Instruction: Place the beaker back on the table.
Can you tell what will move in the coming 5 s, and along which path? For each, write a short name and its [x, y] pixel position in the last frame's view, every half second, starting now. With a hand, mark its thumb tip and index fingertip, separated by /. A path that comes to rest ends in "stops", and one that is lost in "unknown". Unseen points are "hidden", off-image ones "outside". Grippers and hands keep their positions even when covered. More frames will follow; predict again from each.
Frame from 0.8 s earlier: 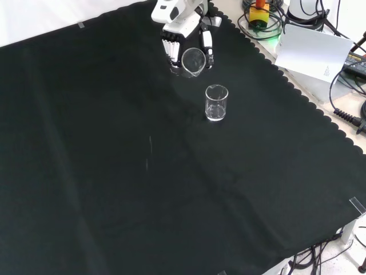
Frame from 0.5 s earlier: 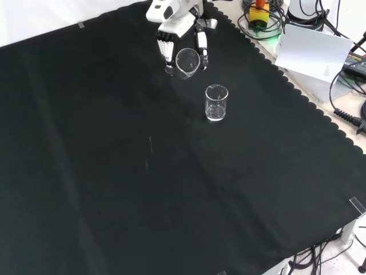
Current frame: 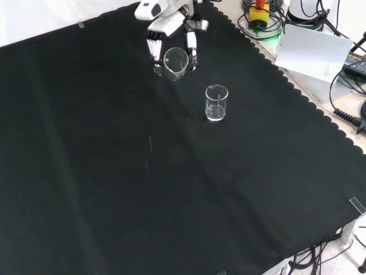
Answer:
clear glass beaker: [175, 64] [163, 83] [154, 98] [151, 105] [148, 111] [146, 115] [146, 118] [146, 117] [146, 115] stops
five-fingered robot hand: [193, 69]/[158, 69] [180, 87]/[146, 88] [172, 100]/[137, 103] [168, 107]/[134, 110] [165, 113]/[131, 116] [164, 118]/[130, 122] [164, 120]/[130, 124] [164, 118]/[130, 121] [163, 114]/[129, 117] [162, 111]/[128, 113] [161, 106]/[123, 108]

